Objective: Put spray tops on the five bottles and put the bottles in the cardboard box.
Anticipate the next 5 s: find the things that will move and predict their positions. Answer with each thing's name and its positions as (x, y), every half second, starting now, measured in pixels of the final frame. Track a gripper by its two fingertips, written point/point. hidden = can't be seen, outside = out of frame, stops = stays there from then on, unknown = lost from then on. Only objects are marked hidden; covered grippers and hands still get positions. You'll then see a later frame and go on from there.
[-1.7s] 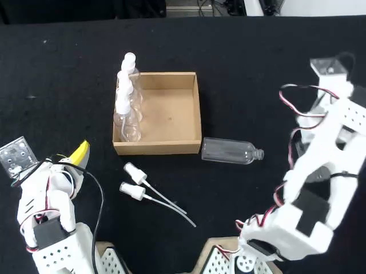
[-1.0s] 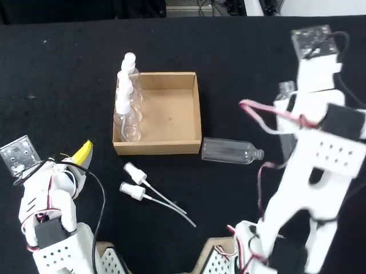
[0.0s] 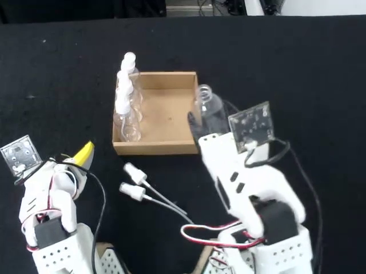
clear plastic bottle: (212, 113) (210, 122) (208, 131) (208, 131) (208, 132) (217, 128) stops
white spray top with tube: (152, 201) (152, 201) (152, 201) (152, 201) (152, 201) (152, 201) (152, 201) (152, 201) (152, 202) (133, 200) (89, 194)
left gripper: (86, 142)/(90, 141) (88, 142)/(92, 140) (89, 141)/(93, 140) (85, 131)/(89, 130) (113, 160)/(118, 168) (142, 182)/(147, 200) (144, 184)/(150, 195) (144, 185)/(150, 195) (146, 188)/(152, 196) (127, 189)/(132, 196) (81, 185)/(86, 188)
right gripper: (190, 112)/(220, 99) (189, 119)/(218, 107) (188, 126)/(216, 115) (188, 126)/(216, 115) (188, 127)/(215, 115) (201, 122)/(227, 112) stops

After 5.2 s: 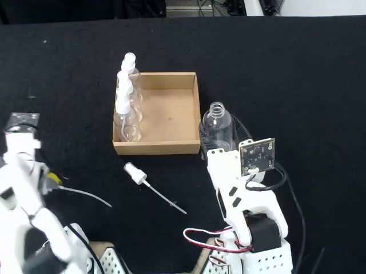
white spray top with tube: (65, 190) (54, 184) (54, 186) (54, 186) (54, 186) (49, 189) (42, 194) (39, 196) (41, 197) (38, 197) (37, 196)
left gripper: (55, 182)/(62, 183) (39, 179)/(46, 171) (27, 183)/(46, 164) (27, 182)/(57, 160) (31, 181)/(55, 168) (31, 179)/(49, 170) (30, 176)/(43, 170) (29, 177)/(47, 171) (31, 181)/(59, 177) (31, 181)/(56, 178) (31, 180)/(54, 178)

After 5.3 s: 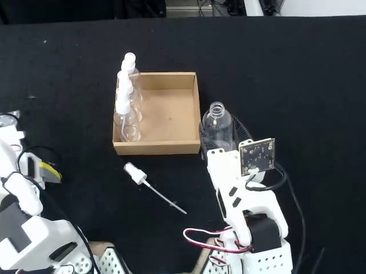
white spray top with tube: (37, 196) (36, 194) (35, 194) (28, 185) (26, 183) (17, 166) (23, 160) (28, 160) (28, 160) (32, 159) (39, 157)
left gripper: (30, 179)/(61, 179) (31, 177)/(49, 175) (30, 176)/(46, 174) (22, 168)/(36, 162) (20, 166)/(34, 159) (11, 147)/(25, 140) (18, 143)/(31, 137) (22, 142)/(36, 137) (23, 140)/(37, 136) (27, 139)/(40, 134) (33, 136)/(47, 132)

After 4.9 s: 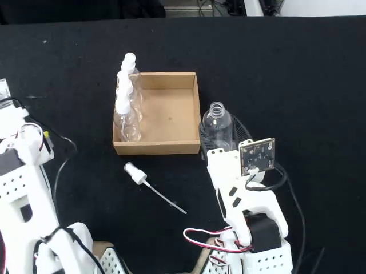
clear plastic bottle: (218, 128) (218, 128) (218, 128) (218, 128) (218, 128) (218, 128) (209, 128) (190, 130) (189, 130) stops
white spray top with tube: (39, 158) (37, 153) (41, 147) (46, 108) (75, 121) (104, 134) (122, 142) (125, 140) (131, 124) (137, 108) (144, 92)
left gripper: (33, 137)/(47, 133) (30, 132)/(45, 128) (33, 126)/(46, 122) (40, 92)/(54, 88) (65, 108)/(83, 111) (91, 125)/(112, 134) (107, 135)/(130, 149) (110, 132)/(133, 145) (114, 117)/(139, 124) (119, 102)/(146, 103) (125, 84)/(153, 81)
right gripper: (201, 122)/(228, 112) (201, 122)/(228, 112) (201, 122)/(228, 112) (201, 122)/(228, 112) (201, 122)/(228, 112) (201, 122)/(228, 112) (192, 123)/(219, 113) (172, 127)/(200, 113) (171, 128)/(199, 113) stops

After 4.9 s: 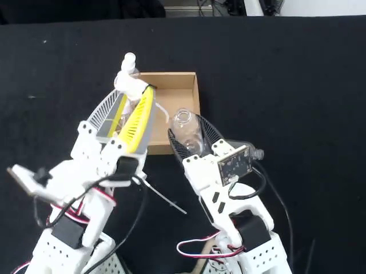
white spray top with tube: (142, 96) (153, 74) (150, 62) (162, 65) (166, 67) (164, 67) (161, 66) (161, 66) (159, 64) (168, 72) (176, 89)
left gripper: (122, 90)/(150, 86) (136, 62)/(163, 61) (133, 48)/(161, 47) (143, 50)/(173, 51) (147, 52)/(177, 53) (145, 51)/(174, 52) (142, 50)/(171, 50) (143, 52)/(171, 52) (141, 49)/(170, 49) (152, 58)/(179, 58) (163, 75)/(187, 77)

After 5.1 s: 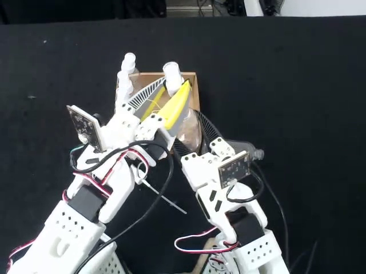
clear plastic bottle: (185, 130) (185, 130) (185, 130) (215, 128) (246, 126) (282, 127) (314, 123) (324, 113) (329, 116) (332, 124) (333, 128)
white spray top with tube: (177, 92) (181, 107) (181, 119) (215, 115) (249, 110) (286, 109) (316, 104) (327, 92) (333, 96) (337, 107) (339, 113)
left gripper: (165, 78)/(188, 81) (170, 92)/(191, 96) (166, 107)/(214, 132) (124, 115)/(171, 125) (81, 122)/(127, 118) (56, 127)/(101, 114) (57, 128)/(102, 116) (58, 128)/(102, 116) (59, 128)/(103, 116) (62, 127)/(106, 116) (65, 126)/(109, 116)
right gripper: (168, 124)/(194, 110) (168, 124)/(194, 110) (168, 124)/(194, 110) (199, 119)/(229, 110) (231, 115)/(264, 110) (268, 111)/(303, 112) (299, 105)/(335, 110) (308, 95)/(343, 102) (313, 98)/(344, 106) (318, 106)/(346, 115) (320, 110)/(348, 120)

